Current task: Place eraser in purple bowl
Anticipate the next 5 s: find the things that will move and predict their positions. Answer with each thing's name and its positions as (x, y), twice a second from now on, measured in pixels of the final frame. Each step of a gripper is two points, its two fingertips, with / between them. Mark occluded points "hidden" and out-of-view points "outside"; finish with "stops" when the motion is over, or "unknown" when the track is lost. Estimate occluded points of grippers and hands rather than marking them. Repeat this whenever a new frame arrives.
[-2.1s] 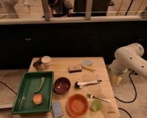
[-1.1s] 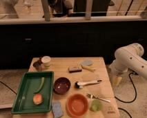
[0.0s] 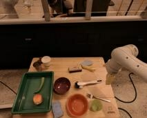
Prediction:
robot's right gripper: (108, 84)/(104, 68) (103, 83)/(100, 67) (99, 81)/(97, 66) (96, 81)/(94, 66) (93, 80)/(92, 65) (90, 79)/(90, 64) (88, 78)/(88, 64) (86, 77)/(86, 63) (85, 76)/(84, 63) (84, 75)/(83, 62) (83, 75)/(83, 62)

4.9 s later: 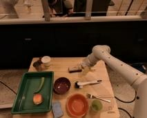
robot's right gripper: (83, 75)/(83, 62) (83, 75)/(82, 63) (83, 75)/(82, 63) (83, 76)/(83, 64) (83, 77)/(82, 65) (83, 78)/(82, 67) (83, 79)/(81, 67) (83, 77)/(82, 65) (82, 76)/(79, 64) (80, 76)/(74, 64) (79, 76)/(73, 65)

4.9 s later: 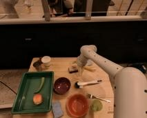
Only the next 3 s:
robot's right gripper: (79, 76)/(73, 65) (78, 75)/(72, 65) (78, 75)/(72, 66) (76, 73)/(74, 69) (76, 71)/(76, 70) (77, 69)/(76, 69) (77, 69)/(77, 69)

